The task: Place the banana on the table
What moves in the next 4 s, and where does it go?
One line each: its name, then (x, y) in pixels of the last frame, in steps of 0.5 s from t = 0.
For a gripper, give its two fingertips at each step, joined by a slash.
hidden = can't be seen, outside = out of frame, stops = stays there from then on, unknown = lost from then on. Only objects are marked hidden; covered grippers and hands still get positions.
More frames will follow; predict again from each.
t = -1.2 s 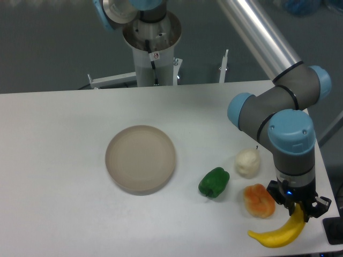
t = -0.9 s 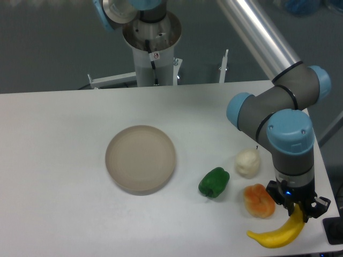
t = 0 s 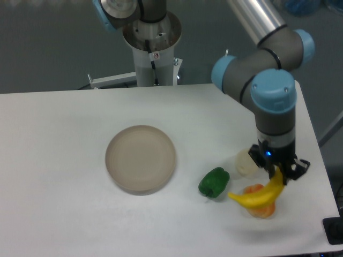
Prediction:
yellow banana: (262, 195) (251, 155) (237, 130) (223, 122) (217, 123) (217, 125) stops
gripper: (284, 183)/(277, 180) (272, 146)/(266, 143) (255, 123)/(251, 119) (237, 117)/(233, 114) (230, 119)/(226, 115) (228, 122)/(224, 118) (240, 127)/(224, 113) (254, 130)/(232, 114) (271, 153)/(243, 139)

